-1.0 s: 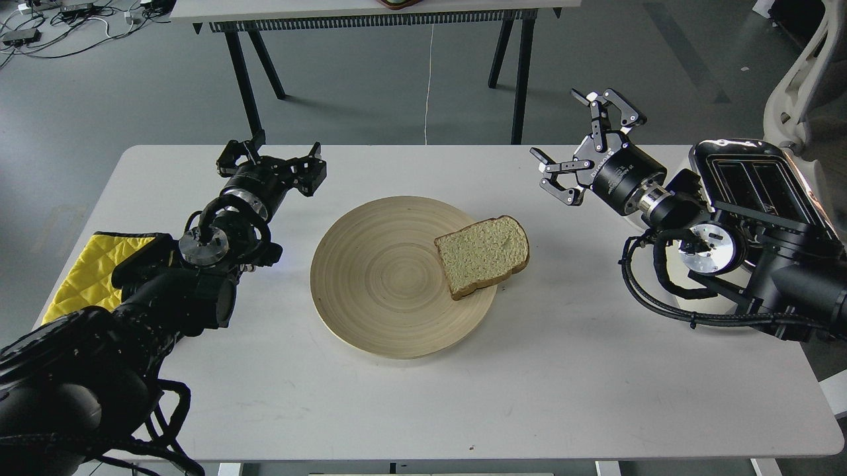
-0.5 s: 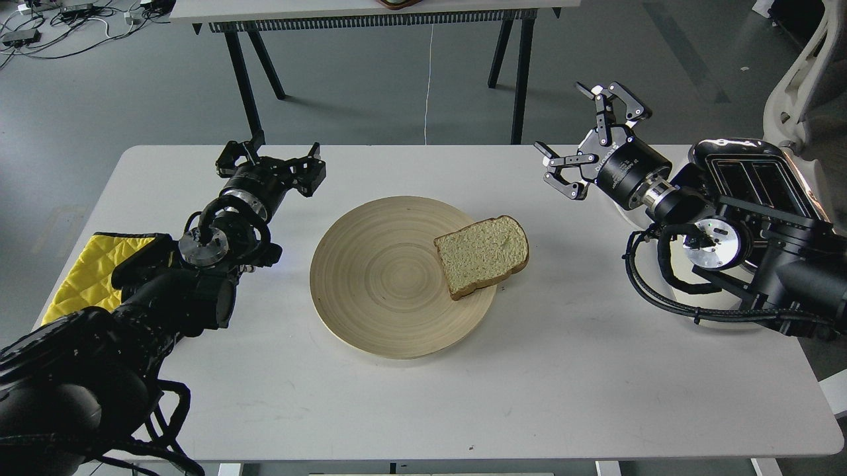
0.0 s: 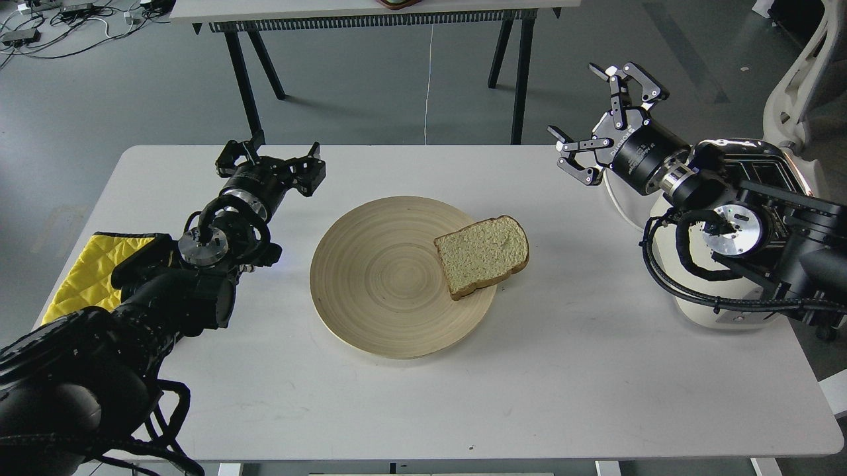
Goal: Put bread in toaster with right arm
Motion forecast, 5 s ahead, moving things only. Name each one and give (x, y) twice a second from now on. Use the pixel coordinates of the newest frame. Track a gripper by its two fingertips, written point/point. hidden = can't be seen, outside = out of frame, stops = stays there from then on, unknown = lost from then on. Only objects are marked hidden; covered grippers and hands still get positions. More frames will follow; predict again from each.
slice of bread: (483, 255) (483, 255) (483, 255) (483, 255) (483, 255) (479, 256) (472, 244) (510, 180) (675, 88) (794, 107) (779, 158)
robot's right gripper: (588, 76)/(551, 132) (566, 111)/(547, 165) (528, 165)/(535, 210) (526, 203)/(543, 236) (511, 218)/(525, 245) (501, 231)/(509, 244) (498, 225)/(500, 229) (524, 135)/(525, 138) outside (832, 60)/(837, 60) (790, 122)/(794, 123)

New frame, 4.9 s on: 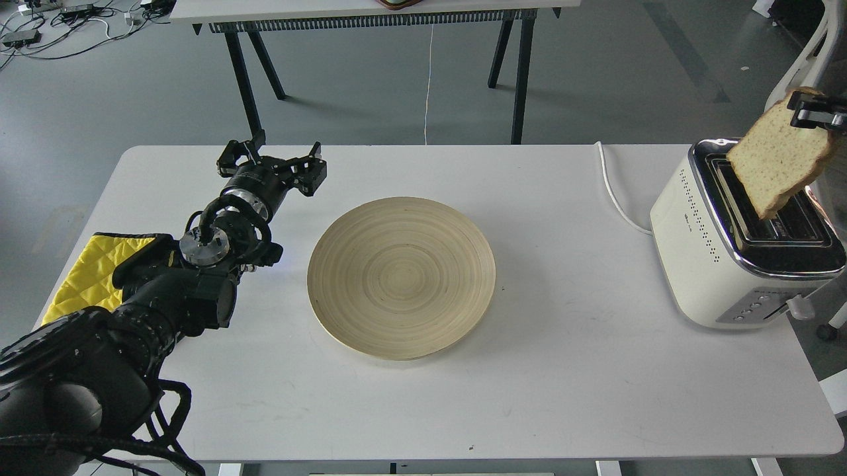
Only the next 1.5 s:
slice of bread: (781, 155) (771, 172) (754, 194) (750, 198)
robot's right gripper: (801, 110)/(805, 111) (767, 135)/(809, 138) (751, 106)/(811, 119) (574, 62)/(591, 107)

